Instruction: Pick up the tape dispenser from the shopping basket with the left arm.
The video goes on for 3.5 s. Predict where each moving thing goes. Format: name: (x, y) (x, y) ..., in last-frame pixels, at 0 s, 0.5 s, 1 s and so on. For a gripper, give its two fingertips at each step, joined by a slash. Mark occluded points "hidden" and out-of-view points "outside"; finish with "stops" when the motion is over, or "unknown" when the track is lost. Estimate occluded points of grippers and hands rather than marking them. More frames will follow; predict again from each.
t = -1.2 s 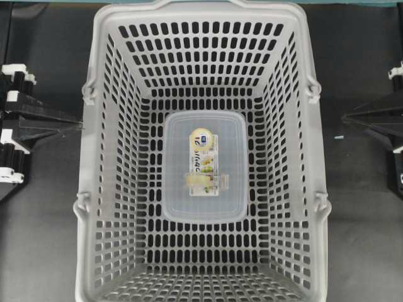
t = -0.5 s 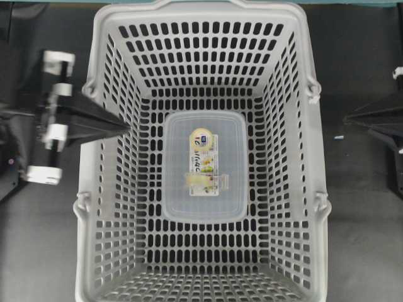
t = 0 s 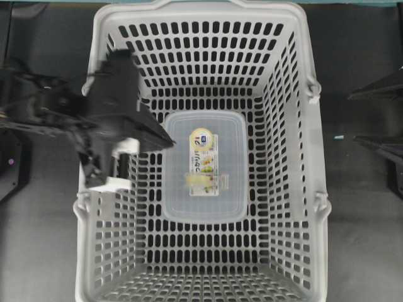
clear tape dispenser: (207, 182) (207, 182) (207, 182) (208, 178) (214, 167) (217, 161) (220, 156) (222, 152)
left gripper: (175, 142)/(174, 145) (202, 134)/(199, 185) (205, 148)/(202, 190) (207, 157)/(204, 188) (208, 157)/(207, 175) (210, 152)/(209, 168) (211, 147)/(210, 162) (212, 143)/(212, 159)
right gripper: (348, 97)/(353, 138) (348, 99)/(353, 141) (348, 101)/(354, 143) (349, 102)/(355, 144) (353, 101)/(360, 143) (354, 101)/(362, 143) stops

